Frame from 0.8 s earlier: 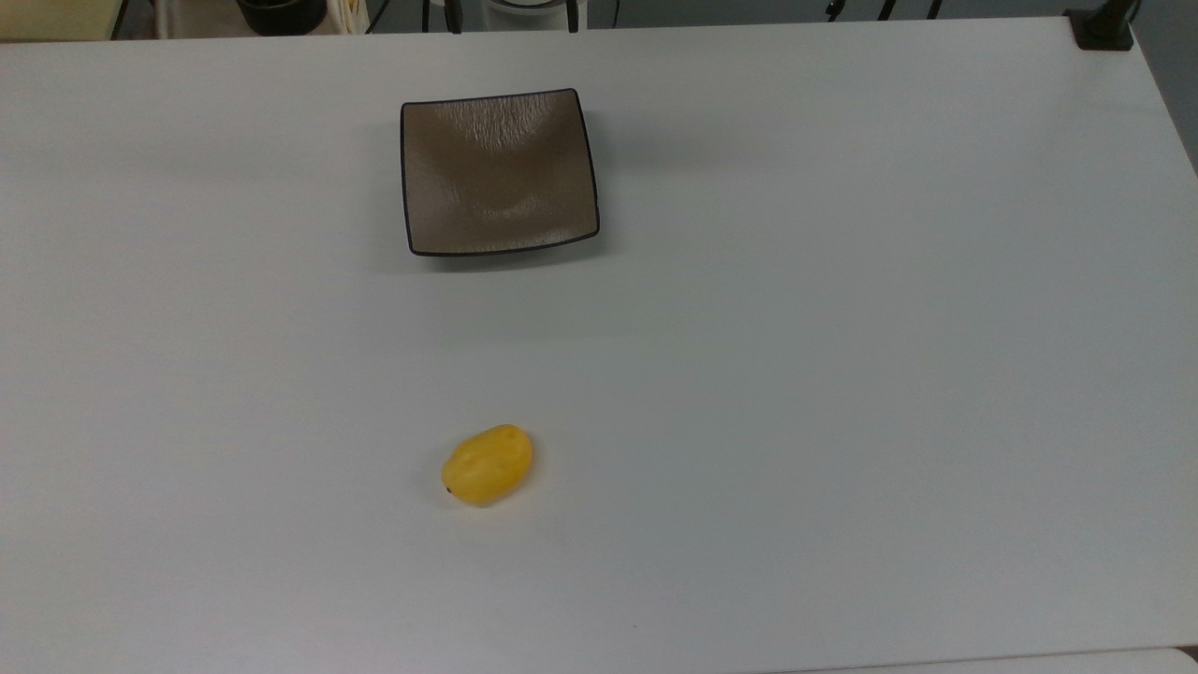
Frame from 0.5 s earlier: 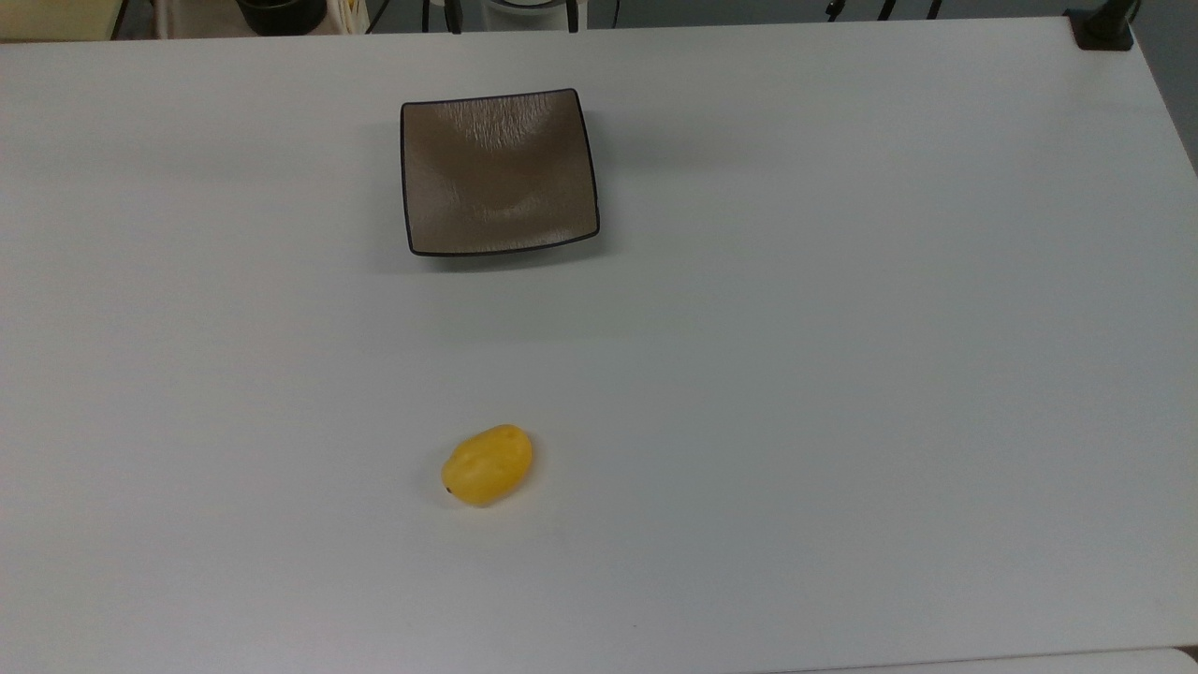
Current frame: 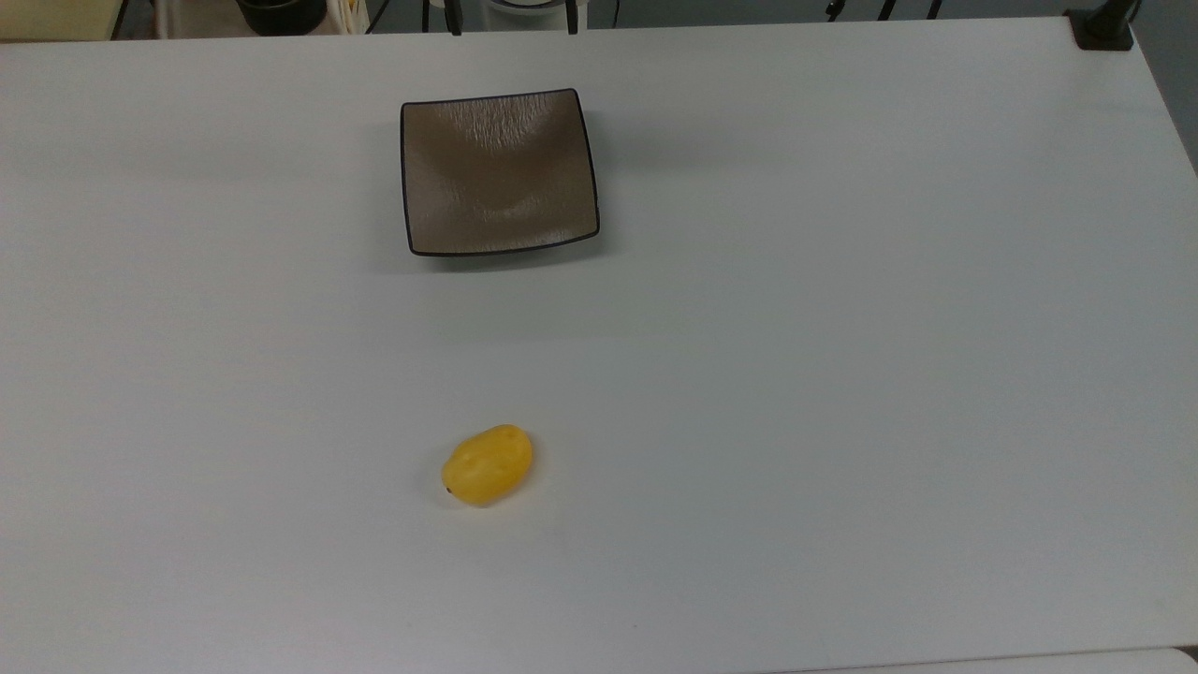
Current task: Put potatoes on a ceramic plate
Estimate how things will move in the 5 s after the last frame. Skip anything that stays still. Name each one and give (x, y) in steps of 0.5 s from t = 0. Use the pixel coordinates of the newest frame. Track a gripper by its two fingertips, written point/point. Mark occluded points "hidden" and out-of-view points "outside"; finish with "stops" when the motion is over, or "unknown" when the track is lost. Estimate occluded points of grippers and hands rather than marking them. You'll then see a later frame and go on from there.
black two-finger gripper: (455, 34)/(573, 34) (457, 55)/(569, 68) (459, 80)/(564, 102) (416, 134)/(521, 165) (414, 243)/(511, 280) (409, 347)/(496, 391) (435, 406)/(513, 456) (442, 433)/(520, 485) (443, 437)/(520, 488) (448, 443)/(517, 487) (456, 449)/(509, 486)

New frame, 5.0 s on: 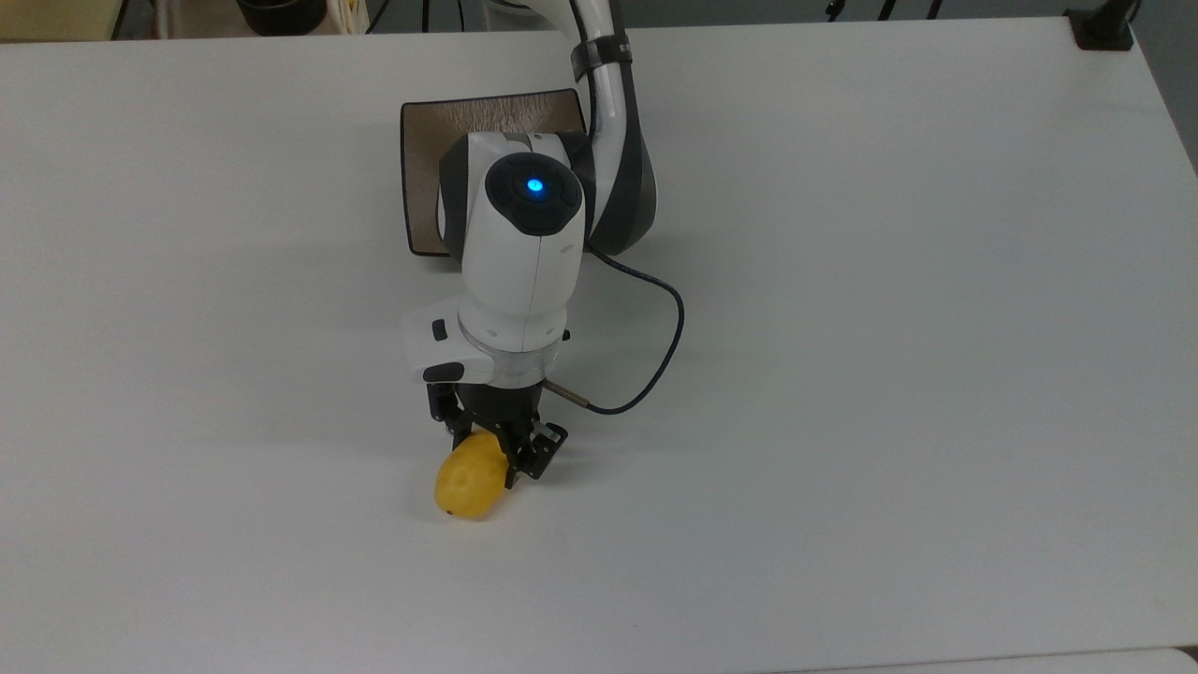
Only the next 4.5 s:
yellow potato: (474, 474) (447, 394) (475, 221) (497, 107) (508, 117) (512, 144) (513, 168) stops
black two-finger gripper: (457, 449)/(509, 487) (430, 370)/(488, 410) (449, 201)/(518, 229) (464, 100)/(535, 103) (474, 112)/(542, 108) (476, 138)/(549, 132) (475, 155)/(554, 148) (457, 118)/(553, 114) outside (472, 15)/(588, 17)

